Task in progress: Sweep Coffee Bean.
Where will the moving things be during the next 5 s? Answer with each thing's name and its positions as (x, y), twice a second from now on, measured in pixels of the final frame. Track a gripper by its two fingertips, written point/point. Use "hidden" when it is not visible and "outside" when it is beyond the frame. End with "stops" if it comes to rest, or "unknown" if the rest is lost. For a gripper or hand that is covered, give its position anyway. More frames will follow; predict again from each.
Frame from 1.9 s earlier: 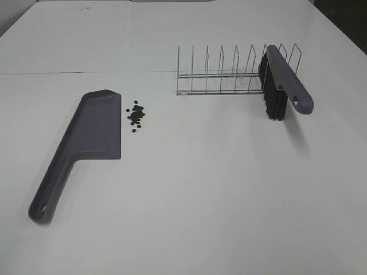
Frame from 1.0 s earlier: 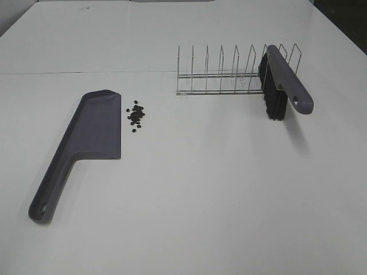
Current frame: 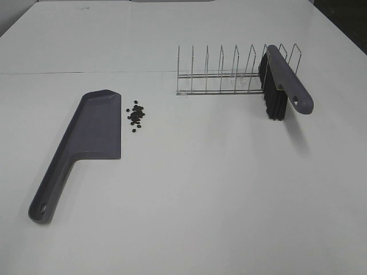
left gripper: outside outside outside outside outside outside outside outside (4, 120)/(47, 121) (18, 155)/(61, 153) (32, 176)/(72, 176)

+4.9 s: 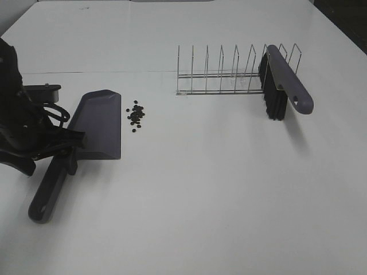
purple-gray dustpan: (84, 142) (84, 142) (83, 141) (80, 119) (79, 115) (80, 116) (80, 116) (80, 117) (80, 118) (81, 121) (81, 123)
purple-gray brush with black bristles: (282, 84) (282, 84) (282, 84) (282, 84) (282, 84) (282, 84) (282, 84) (282, 84) (282, 84) (286, 67) (294, 39)
left gripper: (31, 175)/(73, 175) (42, 181)/(68, 181) (46, 181)/(65, 182) (45, 161)/(63, 161) (45, 157)/(63, 156) stops
right gripper: outside outside outside outside outside outside (310, 10)/(360, 11) (288, 34)/(328, 35) (266, 56)/(300, 56) (267, 49)/(296, 48) (275, 25)/(299, 25)

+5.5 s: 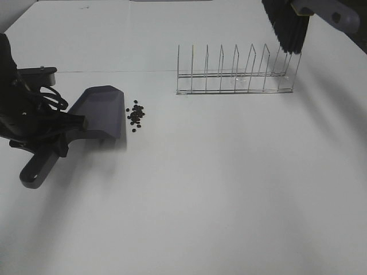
purple-gray dustpan: (82, 126) (82, 126) (84, 130) (85, 135) (87, 139) stops
purple-gray brush with black bristles: (302, 9) (305, 14) (286, 44) (256, 86) (225, 117) (173, 125) (139, 124) (146, 82) (189, 32) (276, 25) (304, 87)
dark coffee beans: (136, 116) (136, 116) (136, 116) (136, 116) (136, 116) (136, 116) (109, 124) (92, 129) stops
left gripper: (45, 157)/(63, 157) (45, 157)/(64, 157) (46, 163)/(65, 163) (48, 172)/(67, 172) (49, 178)/(68, 178) stops
right gripper: (284, 0)/(302, 0) outside outside outside (208, 111)/(226, 108) (155, 120)/(173, 116) (120, 120)/(139, 116) (124, 76)/(143, 72) (164, 23)/(183, 20) (256, 17)/(275, 14) (288, 84)/(307, 80)

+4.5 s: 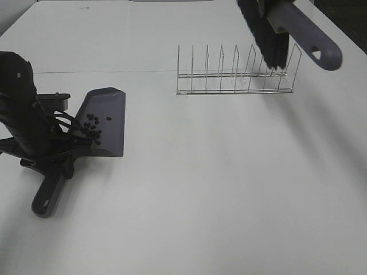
purple-gray dustpan: (87, 139) (87, 139) (87, 139) (87, 139) (87, 139) (87, 139) (98, 135) (116, 136) stops
purple-gray brush with black bristles: (282, 24) (304, 87) (302, 89) (299, 87) (287, 85) (276, 82) (279, 82) stops
dark coffee beans: (92, 129) (92, 129) (92, 129) (92, 129) (92, 129) (92, 129) (101, 126) (120, 128) stops
left gripper: (50, 178)/(69, 178) (50, 178)/(69, 178) (50, 178)/(69, 178) (50, 178)/(69, 178) (50, 178)/(69, 178) (50, 178)/(69, 178) (62, 173)/(81, 173) (78, 171)/(101, 172) (69, 158)/(113, 158) (11, 124)/(55, 125) outside
right gripper: (262, 17)/(282, 13) (288, 84)/(307, 80) (287, 85)/(305, 82) (285, 82)/(304, 79) (275, 75)/(303, 74) (265, 69)/(302, 68) (264, 72)/(308, 71) (266, 71)/(312, 70) (271, 49)/(317, 45) (277, 31)/(328, 29) (315, 58)/(362, 57)

